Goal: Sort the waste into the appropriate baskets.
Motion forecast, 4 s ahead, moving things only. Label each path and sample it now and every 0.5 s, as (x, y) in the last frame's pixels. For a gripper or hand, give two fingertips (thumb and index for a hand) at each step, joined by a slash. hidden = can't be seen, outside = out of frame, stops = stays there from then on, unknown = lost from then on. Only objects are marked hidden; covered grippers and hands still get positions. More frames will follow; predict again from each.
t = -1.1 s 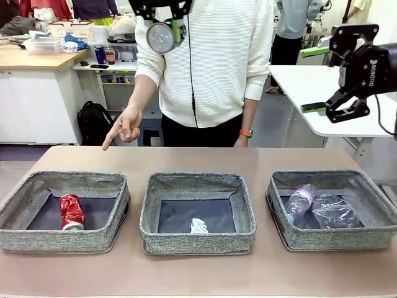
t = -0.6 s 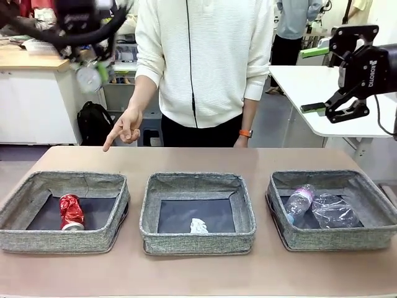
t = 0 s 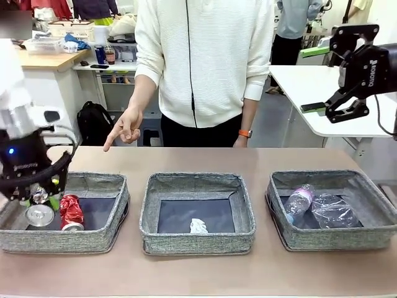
black soda can: (40, 206) (53, 192) (66, 191) (103, 207) (99, 208) stops
hand on the left: (129, 138)/(105, 151) (130, 138)/(107, 151) (130, 139)/(107, 151) (131, 139)/(107, 152) (149, 139)/(152, 146) (150, 147)/(148, 155) (148, 148)/(145, 157) (157, 149)/(154, 157) (164, 149)/(161, 157)
hand on the right: (234, 151)/(237, 160) (234, 151)/(237, 160) (234, 151)/(237, 160) (234, 151)/(237, 160) (230, 151)/(233, 160) (223, 150)/(226, 159) (222, 151)/(226, 159) (230, 152)/(233, 161) (236, 153)/(239, 161)
robot's left gripper: (55, 200)/(37, 203) (64, 196)/(46, 200) (83, 185)/(49, 196) (85, 180)/(54, 191) (95, 165)/(60, 181) (74, 86)/(54, 125) (6, 48)/(6, 99) (24, 48)/(20, 100) (20, 48)/(17, 99)

